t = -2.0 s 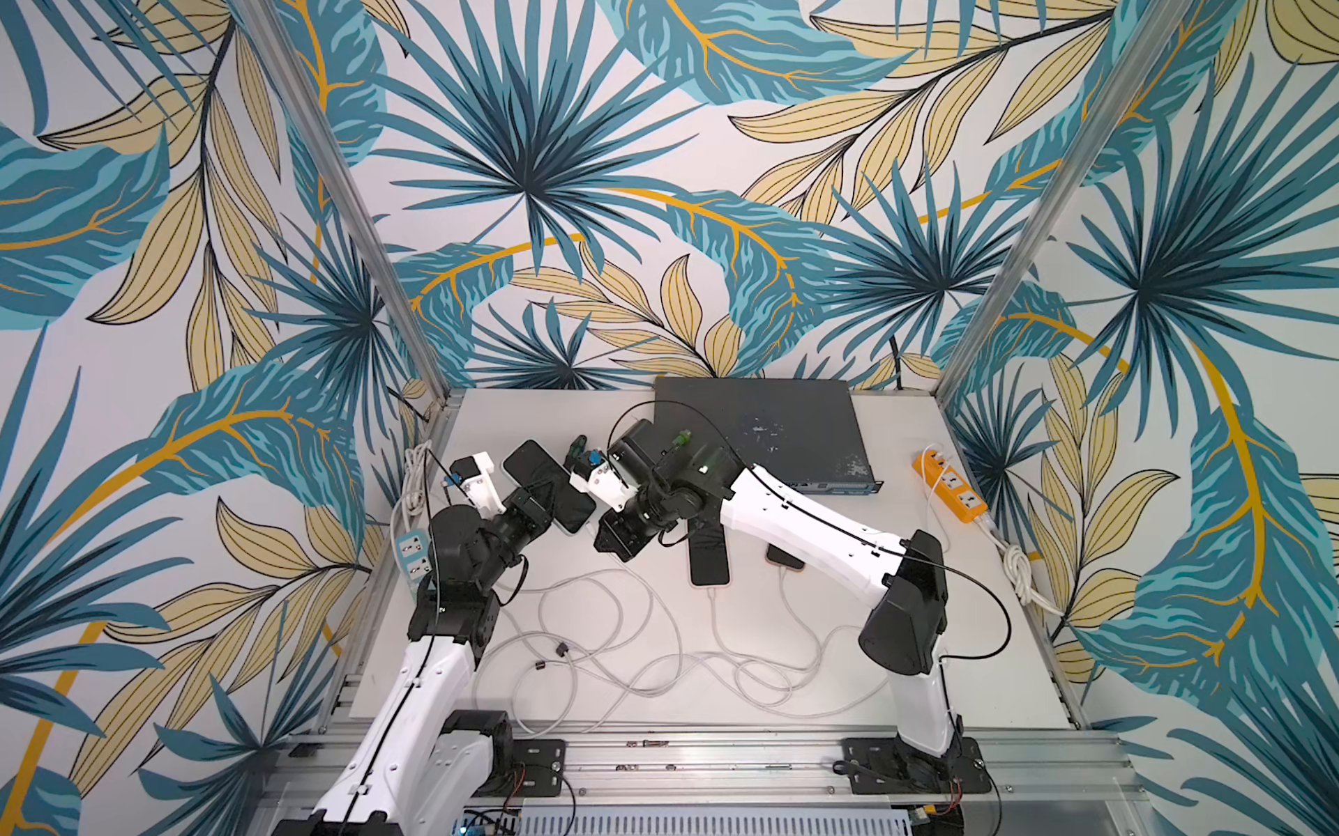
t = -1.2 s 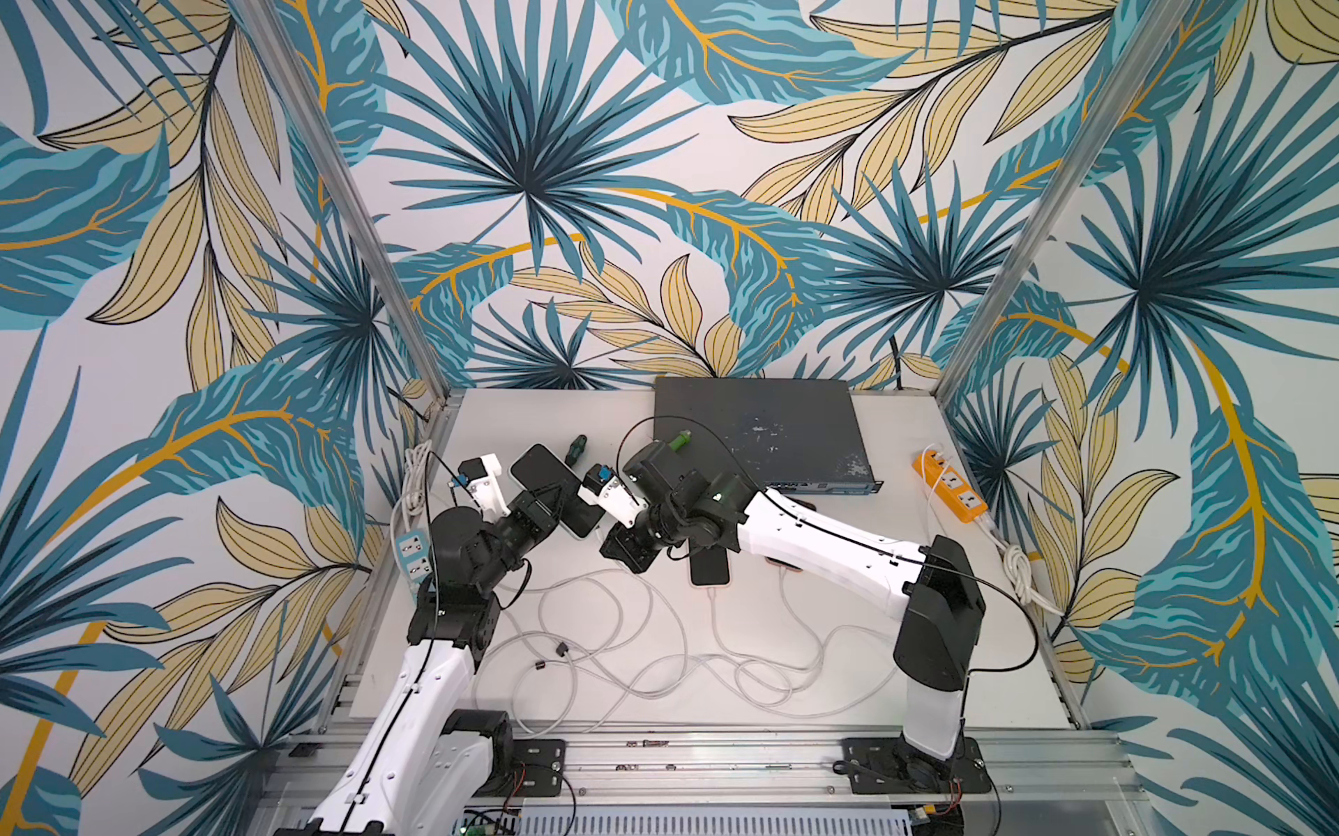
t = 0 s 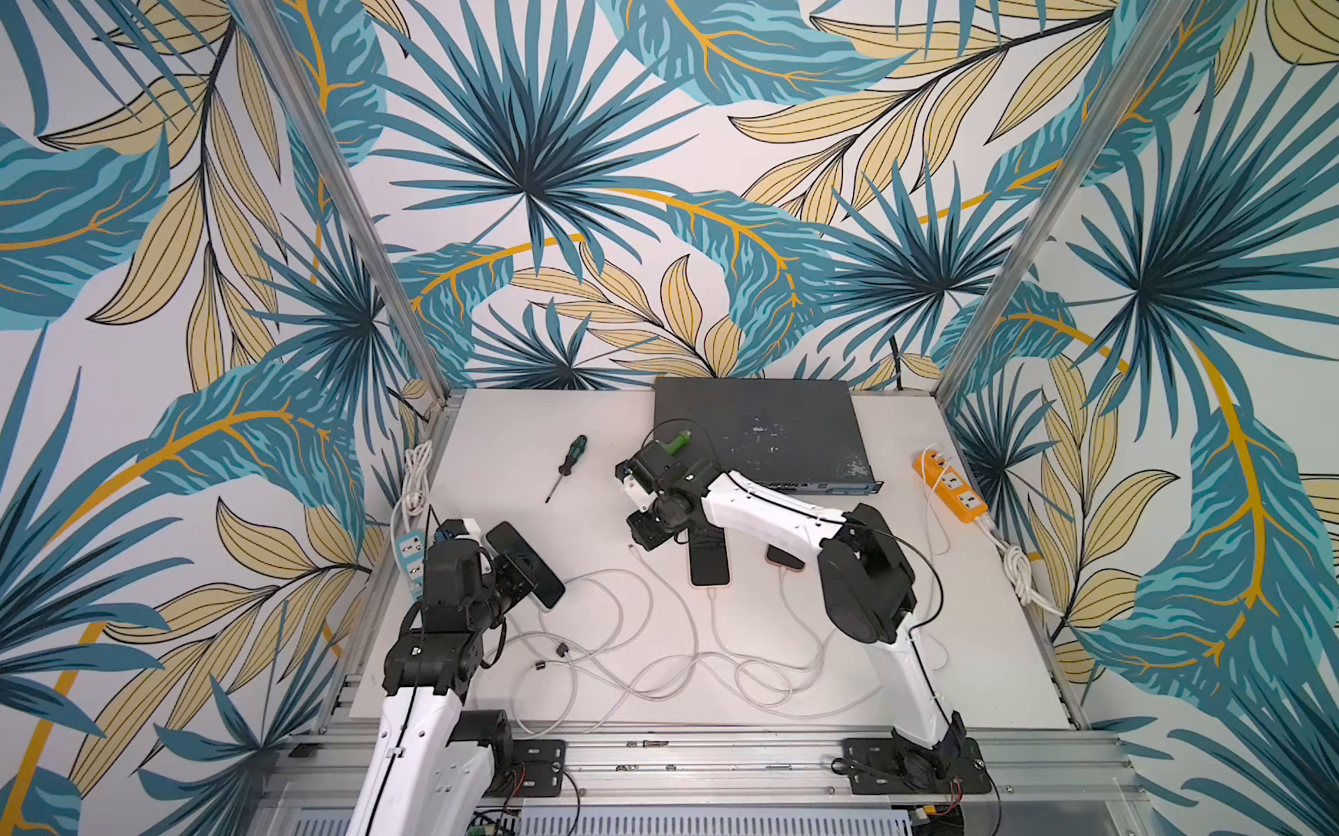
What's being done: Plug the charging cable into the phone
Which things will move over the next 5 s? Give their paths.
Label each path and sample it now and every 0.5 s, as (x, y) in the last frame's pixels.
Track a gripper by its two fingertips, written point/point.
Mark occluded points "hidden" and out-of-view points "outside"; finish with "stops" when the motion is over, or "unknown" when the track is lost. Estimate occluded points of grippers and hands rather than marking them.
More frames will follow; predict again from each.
black smartphone: (525, 564) (510, 585) (510, 585) (510, 585) (513, 585) (528, 564) (546, 517) (551, 488) stops
left gripper: (525, 564)/(517, 575) (517, 587)/(504, 596) (517, 587)/(504, 596) (517, 587)/(504, 596) (518, 586)/(506, 596) (530, 563)/(521, 575) (546, 516)/(541, 531) (552, 488)/(548, 502) stops
right gripper: (632, 537)/(638, 545) (623, 539)/(632, 548) (613, 550)/(621, 558) (608, 553)/(616, 562) (616, 553)/(624, 561) (635, 532)/(639, 539) (646, 520)/(648, 526) (638, 529)/(640, 535) (614, 528)/(617, 535) (602, 527)/(604, 533) (595, 530)/(597, 536)

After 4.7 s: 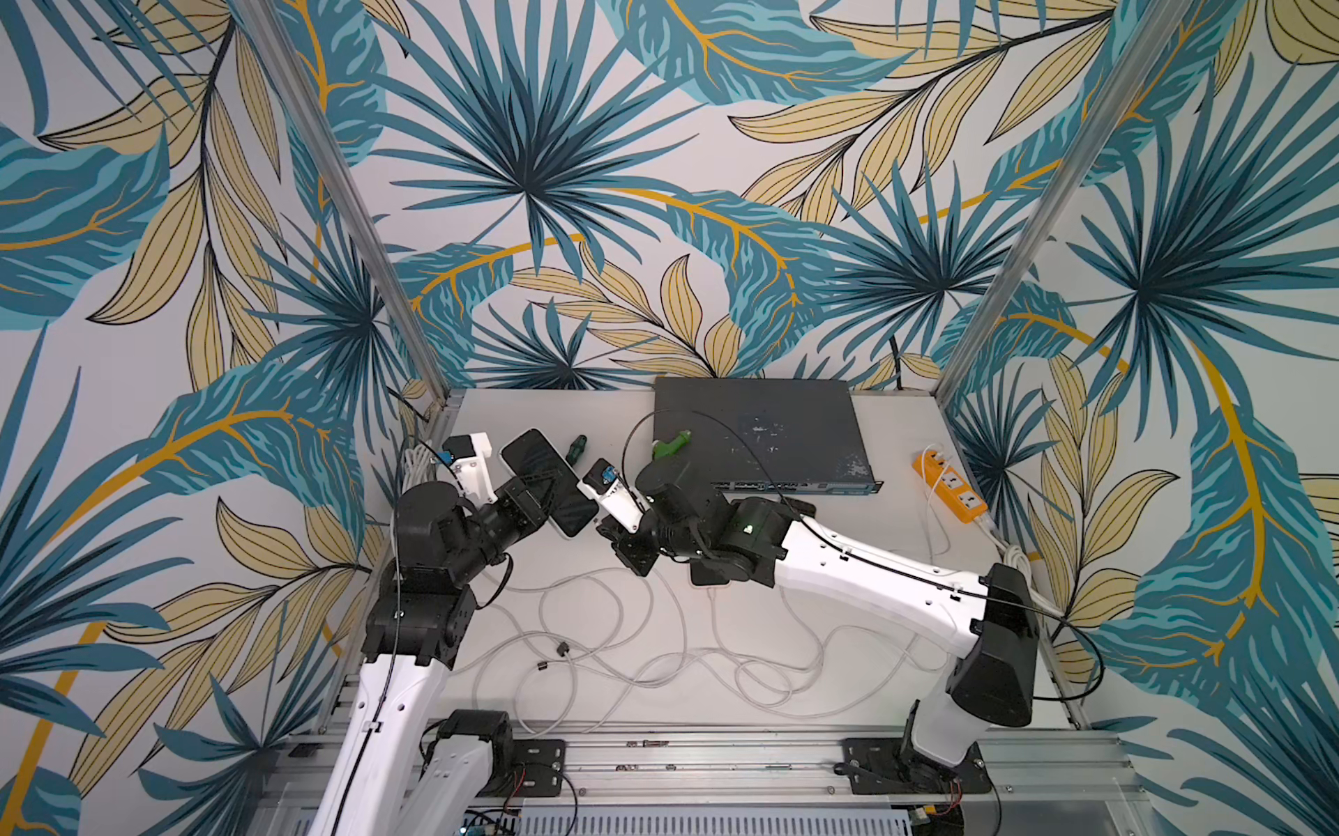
black smartphone: (550, 483) (544, 485) (538, 488) (535, 489) (533, 489) (533, 489) (533, 489) (532, 489) (529, 490) stops
left gripper: (550, 483)/(546, 497) (545, 485)/(542, 499) (540, 486)/(537, 501) (537, 487)/(535, 502) (536, 487)/(533, 502) (536, 487)/(533, 502) (536, 487)/(533, 502) (532, 489)/(532, 502) (529, 490)/(529, 503) stops
right gripper: (598, 527)/(600, 533) (592, 532)/(595, 538) (586, 537)/(590, 543) (582, 539)/(586, 545) (580, 539)/(584, 545) (576, 539)/(580, 545) (574, 539)/(578, 545) (570, 539)/(574, 545) stops

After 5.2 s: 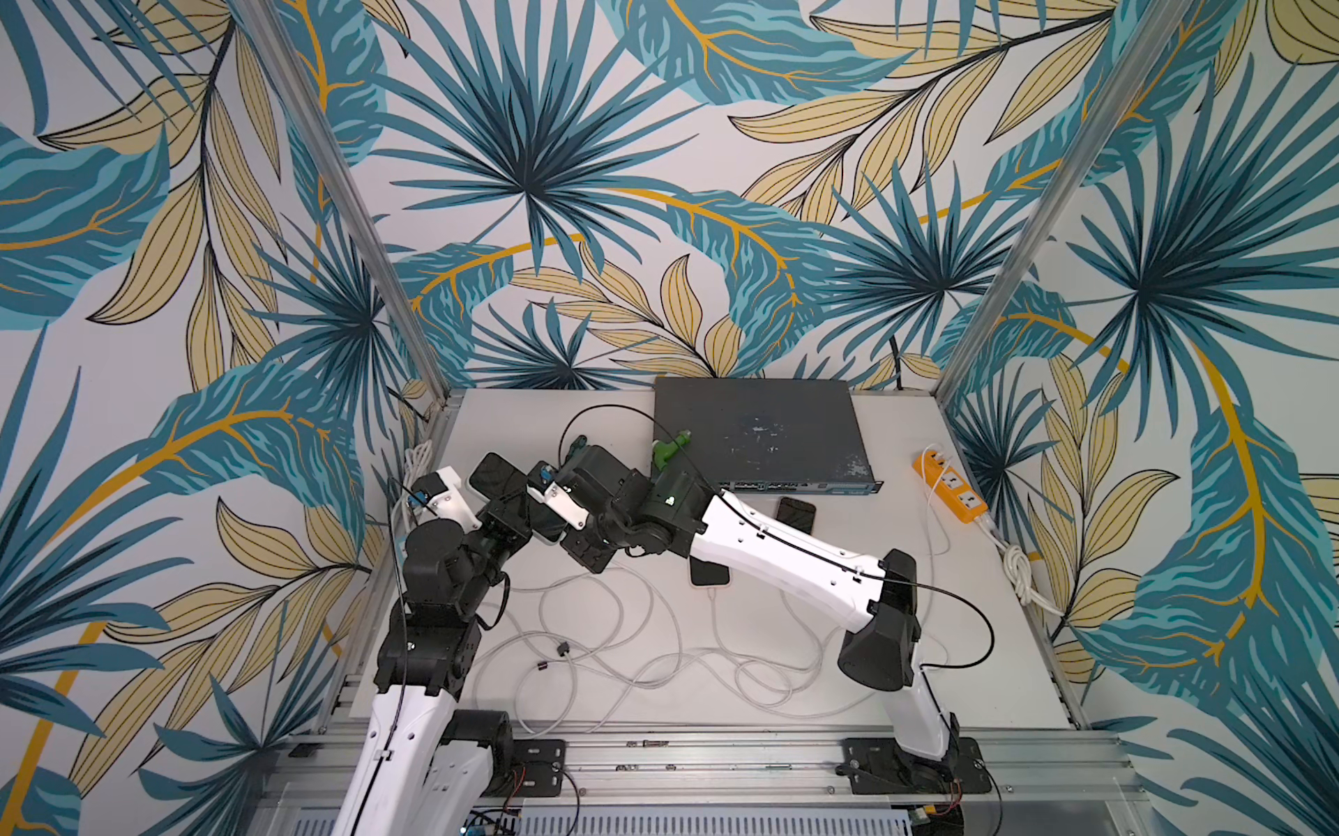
black smartphone: (519, 497) (513, 495) (527, 502) (536, 527) (536, 542) (539, 547) (543, 551) stops
left gripper: (519, 493)/(521, 506) (513, 491)/(515, 506) (529, 500)/(527, 512) (536, 527)/(529, 539) (536, 544)/(527, 555) (537, 549)/(529, 559) (541, 553)/(533, 563) stops
right gripper: (561, 537)/(565, 543) (556, 531)/(561, 537) (546, 497)/(563, 518) (542, 485)/(563, 512) (600, 471)/(621, 497) (679, 463)/(705, 494) (700, 551)/(722, 579) (662, 546)/(682, 570) (643, 538)/(662, 559) (637, 542)/(652, 560) (638, 545)/(647, 557)

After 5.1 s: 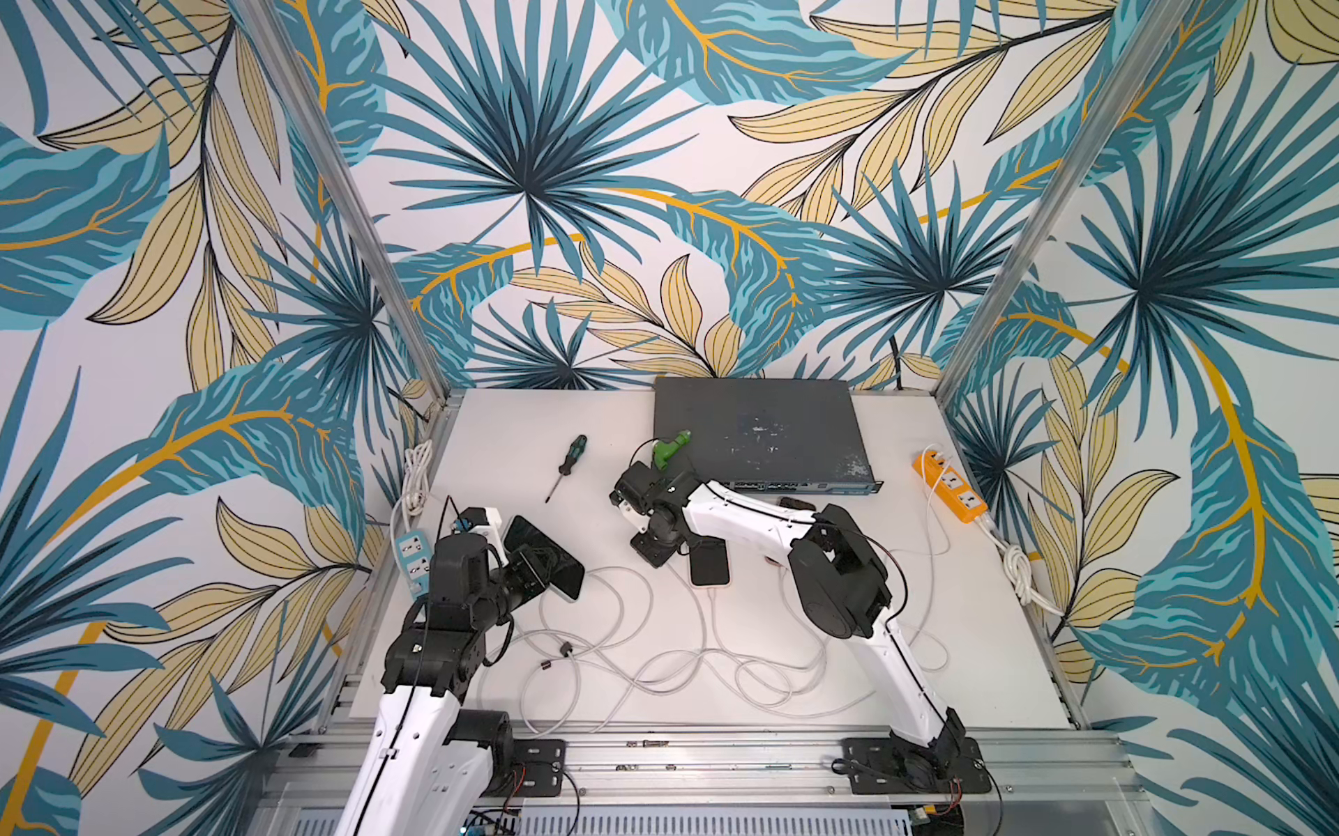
black smartphone: (544, 558) (542, 560) (542, 560) (542, 560) (542, 560) (542, 560) (542, 560) (544, 560) (564, 505) (584, 472) (613, 470)
left gripper: (544, 560)/(536, 571) (544, 562)/(536, 573) (544, 562)/(536, 573) (544, 562)/(536, 573) (544, 562)/(536, 573) (544, 562)/(536, 573) (544, 562)/(536, 573) (546, 560)/(538, 571) (568, 505)/(561, 520) (594, 472)/(588, 487) (624, 470)/(616, 483)
right gripper: (638, 545)/(646, 556) (642, 541)/(649, 550) (640, 531)/(646, 539) (632, 535)/(638, 543) (630, 537)/(636, 545) (630, 537)/(636, 545) (638, 535)/(644, 543) (657, 525)/(659, 531) (651, 523)/(653, 529) (655, 522)/(657, 529) (663, 538)/(665, 544)

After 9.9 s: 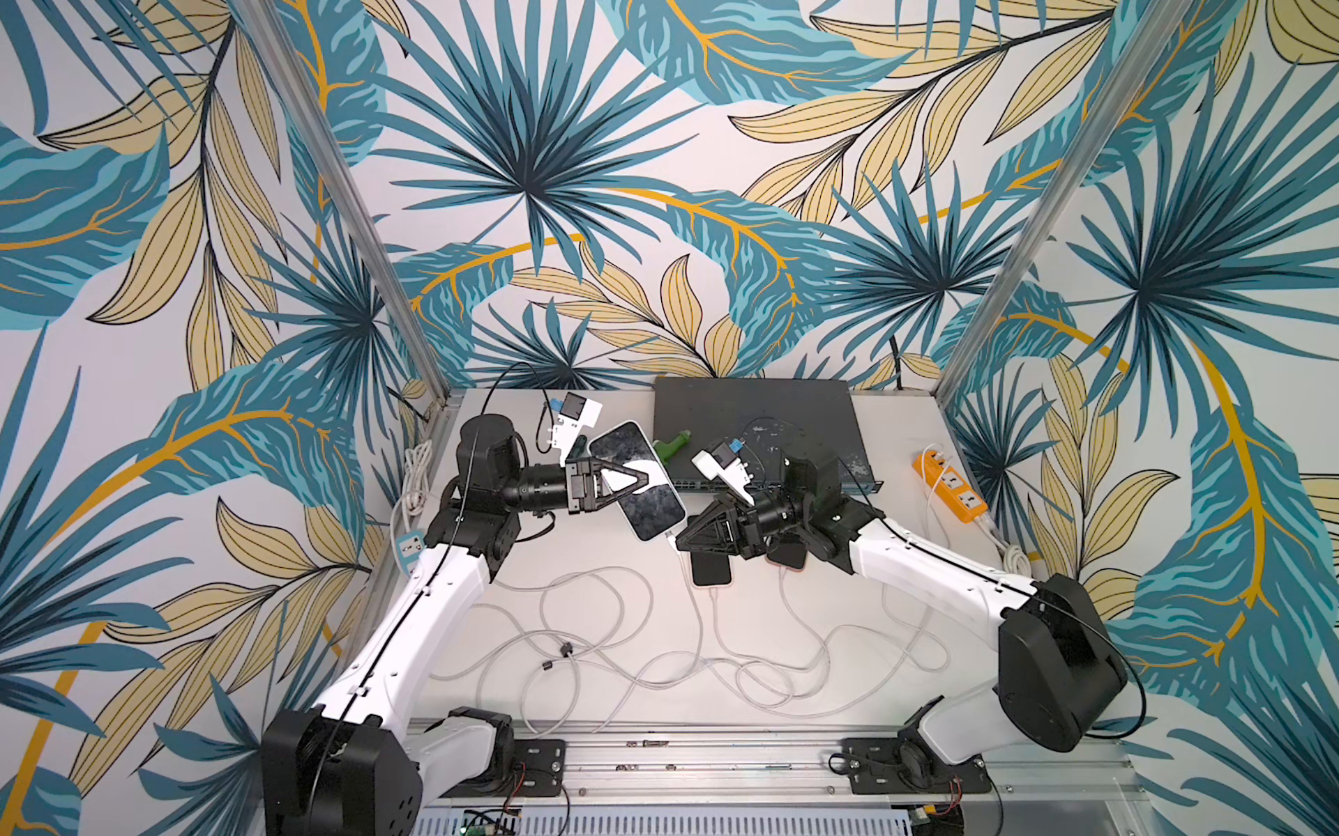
black smartphone: (636, 481) (636, 481) (638, 482) (638, 483) (640, 483) (625, 510) (613, 538) stops
left gripper: (649, 479)/(638, 487) (649, 479)/(638, 487) (649, 480)/(638, 489) (649, 481)/(638, 489) (652, 482)/(641, 491) (629, 507)/(619, 516) (607, 528)/(597, 543) (593, 470)/(602, 493) (551, 521)/(558, 544) stops
right gripper: (676, 541)/(678, 548) (674, 539)/(676, 545) (674, 539)/(676, 545) (674, 538)/(676, 544) (675, 525)/(677, 536) (700, 520)/(701, 539) (722, 540)/(723, 556) (741, 518)/(745, 533) (881, 514)/(897, 535) (948, 542)/(949, 563) (952, 538)/(947, 558)

